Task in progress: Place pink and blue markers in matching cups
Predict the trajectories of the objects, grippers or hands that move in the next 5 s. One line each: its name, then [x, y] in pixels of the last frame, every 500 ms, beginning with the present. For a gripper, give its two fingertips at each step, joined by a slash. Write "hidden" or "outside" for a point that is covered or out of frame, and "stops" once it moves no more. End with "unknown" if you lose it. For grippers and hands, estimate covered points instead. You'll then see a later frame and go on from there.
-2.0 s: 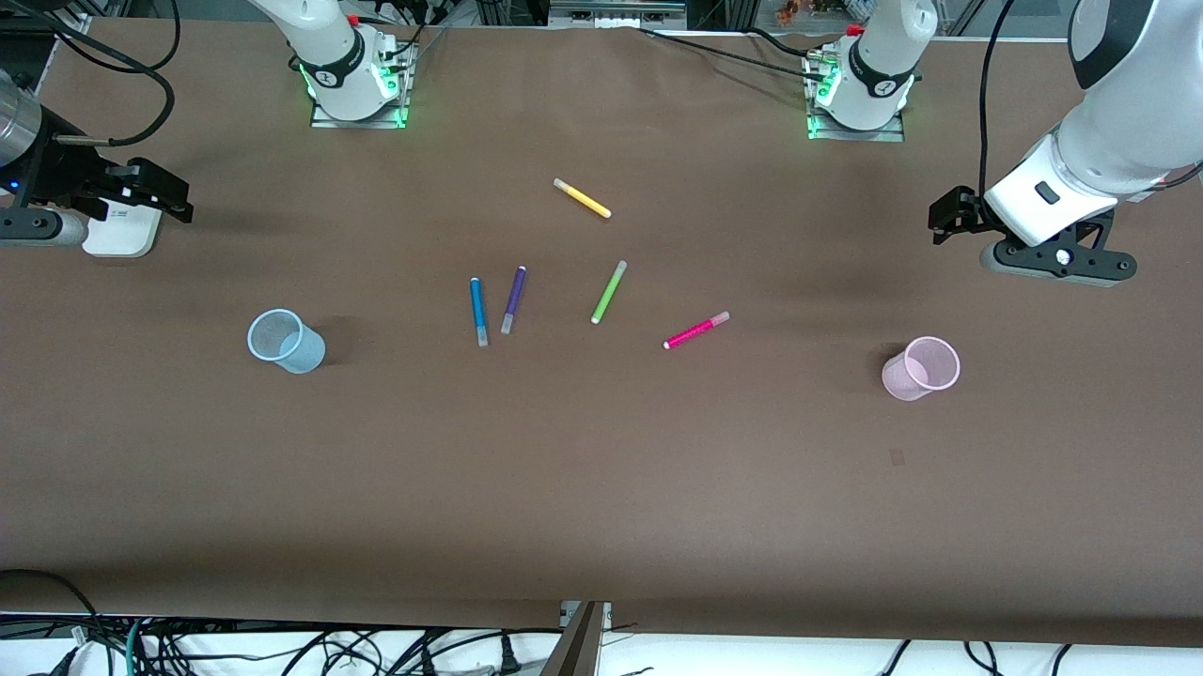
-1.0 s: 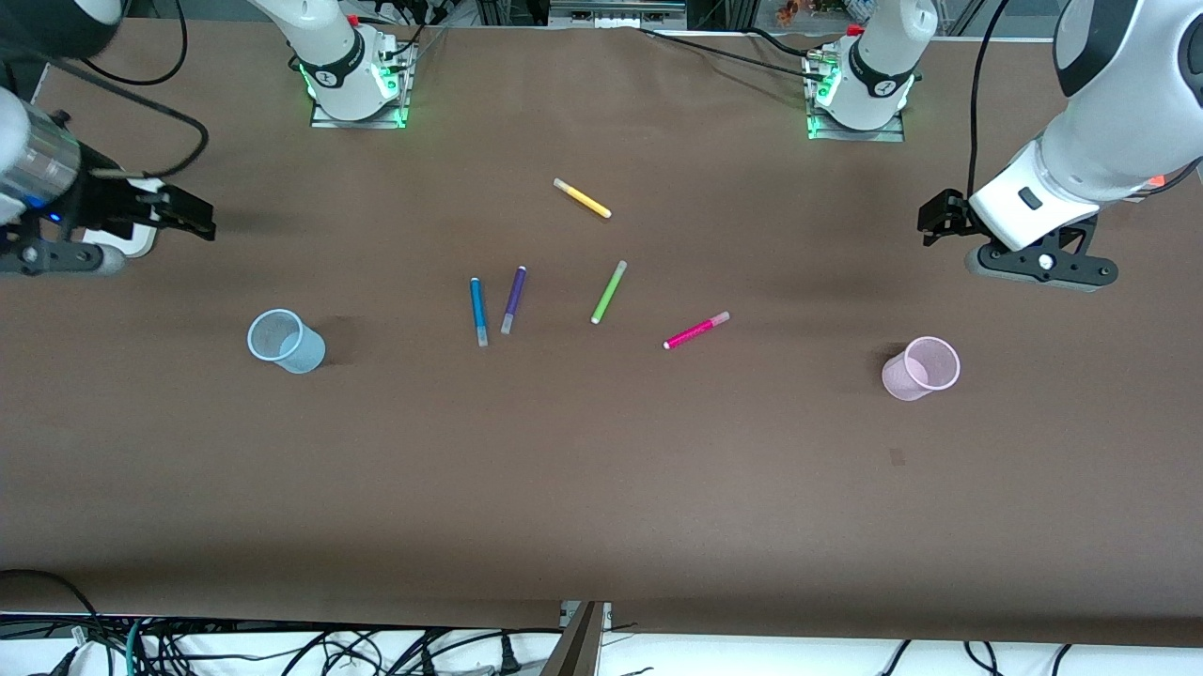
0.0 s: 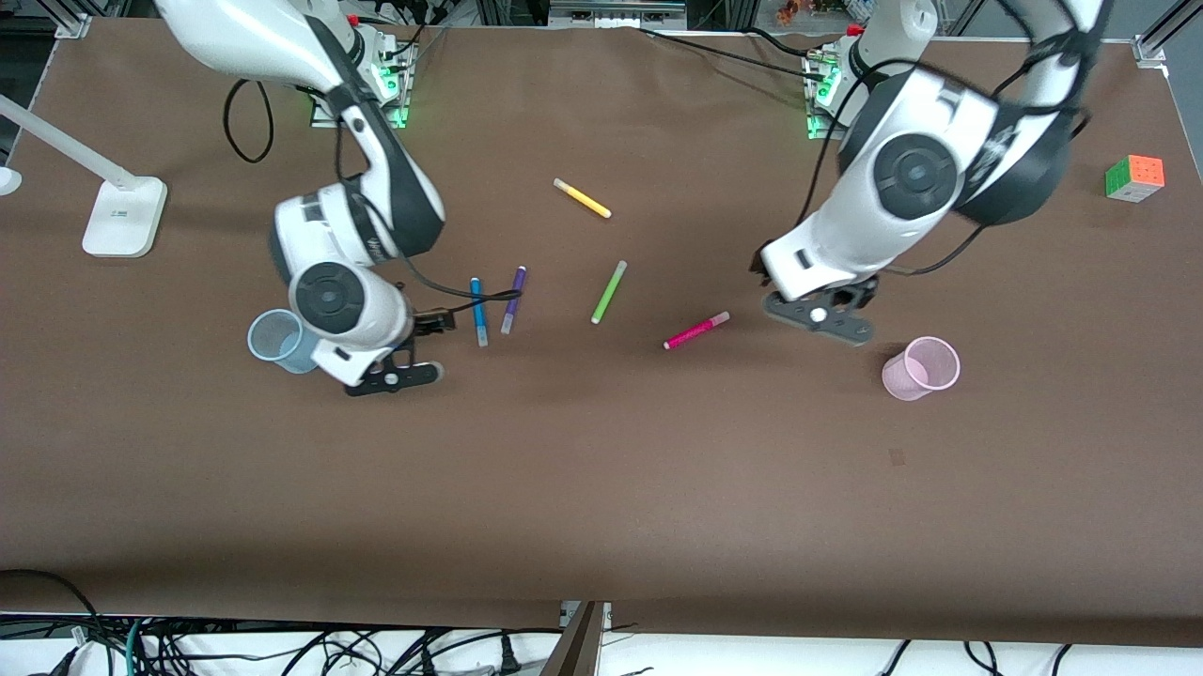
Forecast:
blue marker: [479, 312] [479, 312] [479, 312] [479, 312] hidden hidden hidden hidden hidden hidden [280, 333]
pink marker: [695, 330] [695, 330] [695, 330] [695, 330] [695, 330] [696, 331] [713, 351] [734, 368] [793, 349] [852, 330] [910, 312]
robot's left gripper: [768, 280]/[827, 300] [737, 312]/[780, 349] [703, 328]/[733, 369] [693, 321]/[718, 363] [690, 311]/[711, 352] [690, 320]/[704, 347] [698, 338]/[702, 346] [736, 368]/[742, 375] [805, 358]/[812, 366] [905, 336]/[915, 342] [900, 316]/[910, 315]
robot's right gripper: [379, 338]/[435, 329] [417, 340]/[468, 332] [437, 337]/[485, 329] [446, 335]/[477, 330] [462, 337]/[471, 336] [448, 361]/[458, 358] [369, 357]/[378, 350] [330, 353]/[335, 342] [293, 344]/[295, 333] [295, 337]/[295, 326] [286, 326]/[284, 316]

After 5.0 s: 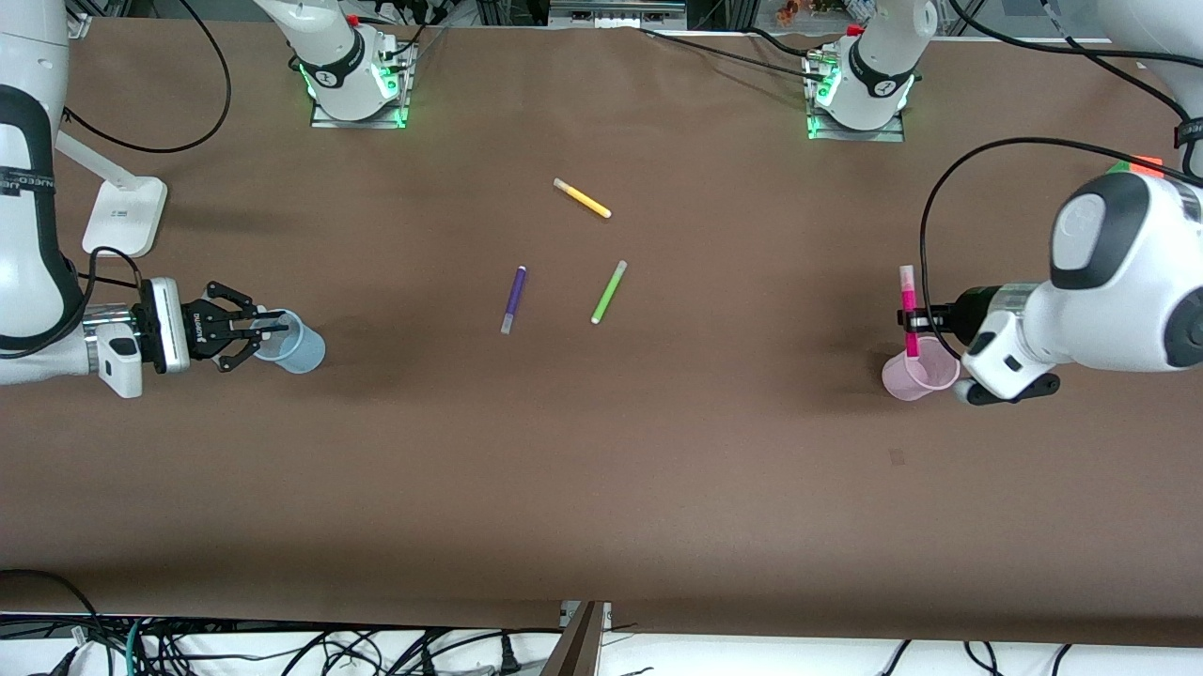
pink marker: [910, 312] [932, 317] [938, 326] [931, 339] [925, 352] [919, 362] stops
robot's left gripper: [900, 316]/[911, 315] [903, 321]/[908, 313] [936, 335]/[938, 326] [933, 342]/[933, 334] [925, 344]/[925, 336] [932, 353]/[931, 330] [991, 362]/[992, 328] [1004, 287]/[1044, 268] [912, 250]/[982, 248] stops
robot's right gripper: [286, 326]/[284, 316] [288, 332]/[285, 312] [248, 348]/[253, 292] [208, 325]/[238, 287] [208, 325]/[238, 287] [204, 322]/[240, 289] [203, 320]/[241, 290] [203, 320]/[241, 290] [190, 308]/[235, 289] [190, 308]/[235, 290] [164, 266]/[230, 268]

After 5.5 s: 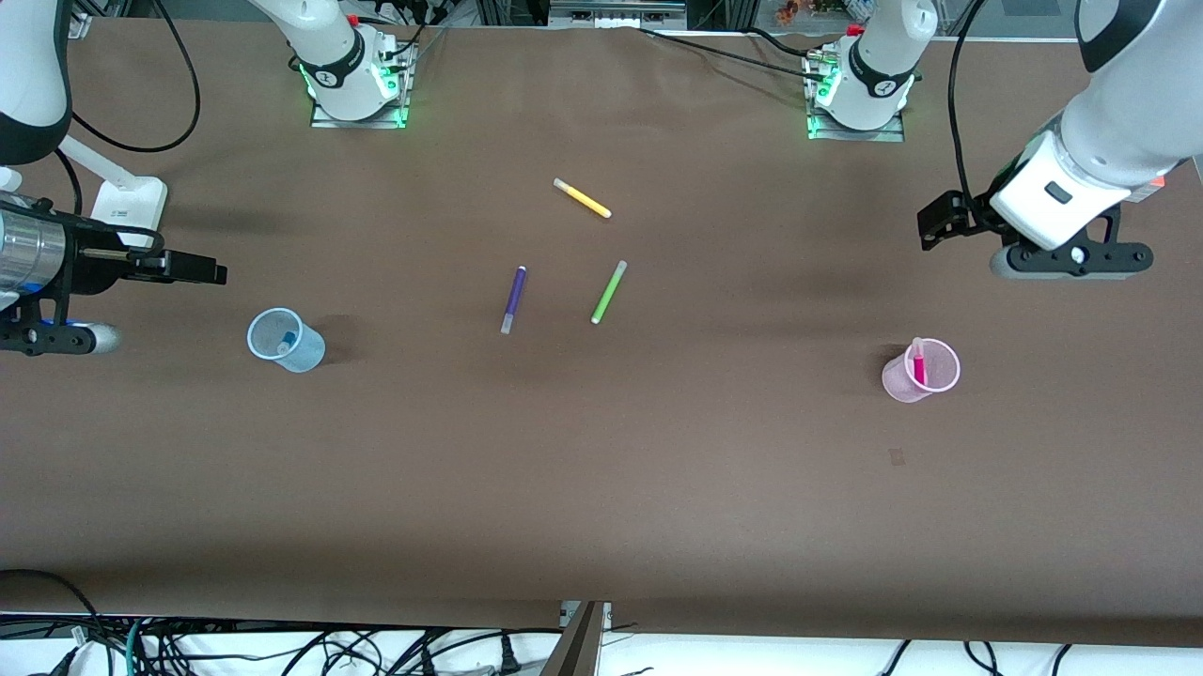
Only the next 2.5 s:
robot's right gripper: [156, 272]/[221, 276] [135, 272]/[206, 278] [89, 257]/[167, 261] [81, 213]/[159, 218] [100, 202]/[176, 202] [100, 208]/[176, 207]

